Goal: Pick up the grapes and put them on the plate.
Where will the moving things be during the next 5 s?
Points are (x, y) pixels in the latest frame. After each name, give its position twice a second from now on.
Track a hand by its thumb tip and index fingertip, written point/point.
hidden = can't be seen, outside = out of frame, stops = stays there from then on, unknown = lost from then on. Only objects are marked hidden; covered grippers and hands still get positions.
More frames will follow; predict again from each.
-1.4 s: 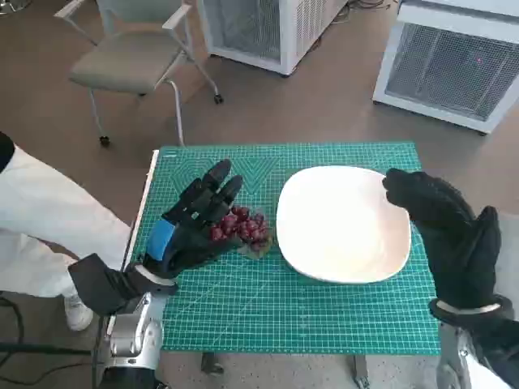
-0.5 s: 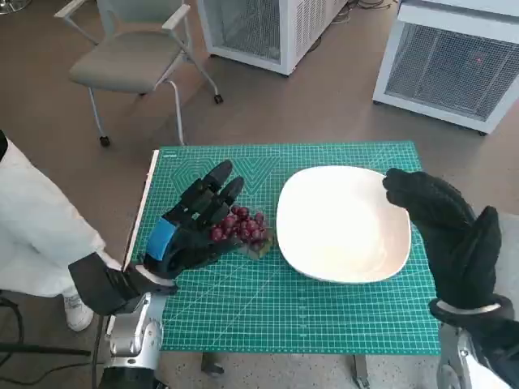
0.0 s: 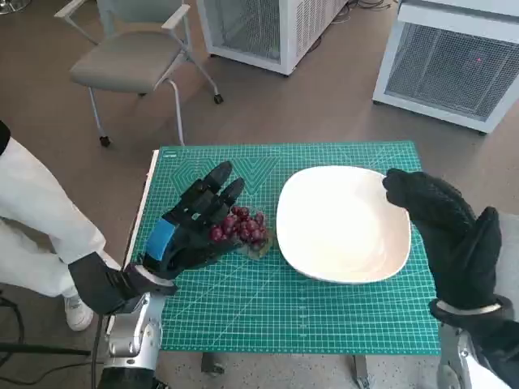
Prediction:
left black-gloved robot hand: (242, 241)/(242, 180) (234, 247)/(241, 183) (227, 252)/(240, 186) (219, 258)/(238, 190) (246, 252)/(252, 189) (250, 246)/(257, 195) (252, 245)/(258, 201) (247, 245)/(256, 216) (246, 243)/(256, 213) (245, 240)/(255, 210) (243, 237)/(253, 210)

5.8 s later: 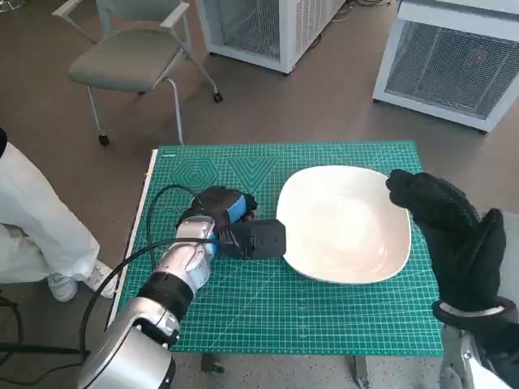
bunch of red grapes: (230, 227) (229, 217) (227, 199) (237, 198) (250, 200) (266, 203) (296, 203) (327, 204) (338, 212) (334, 234) (332, 245)
left black-gloved robot hand: (241, 234)/(251, 211) (240, 222)/(253, 200) (242, 206)/(256, 181) (251, 207)/(267, 179) (263, 213)/(280, 181) (278, 218)/(296, 184) (309, 219)/(329, 185) (340, 221)/(362, 187) (353, 224)/(378, 190) (352, 227)/(381, 181) (344, 221)/(377, 164)
right black-gloved robot hand: (495, 209)/(393, 172) (495, 209)/(393, 172) (495, 208)/(393, 171) (495, 209)/(393, 171) (495, 209)/(393, 171) (496, 210)/(394, 172) (504, 215)/(400, 174) (512, 221)/(406, 177) (516, 224)/(410, 179) stops

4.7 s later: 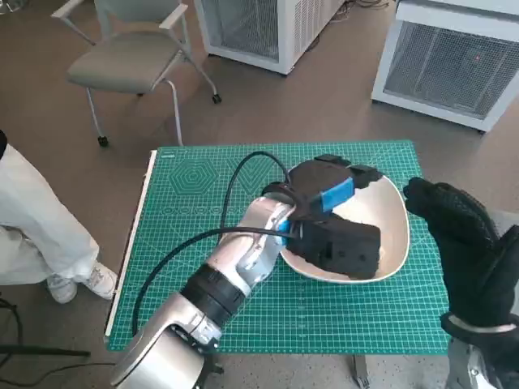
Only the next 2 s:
left black-gloved robot hand: (350, 229)/(381, 174) (341, 216)/(374, 157) (309, 207)/(318, 135) (271, 213)/(271, 153) (248, 216)/(243, 165)
right black-gloved robot hand: (516, 226)/(411, 180) (514, 225)/(410, 179) (513, 224)/(410, 179) (507, 217)/(404, 175) (503, 213)/(401, 173)

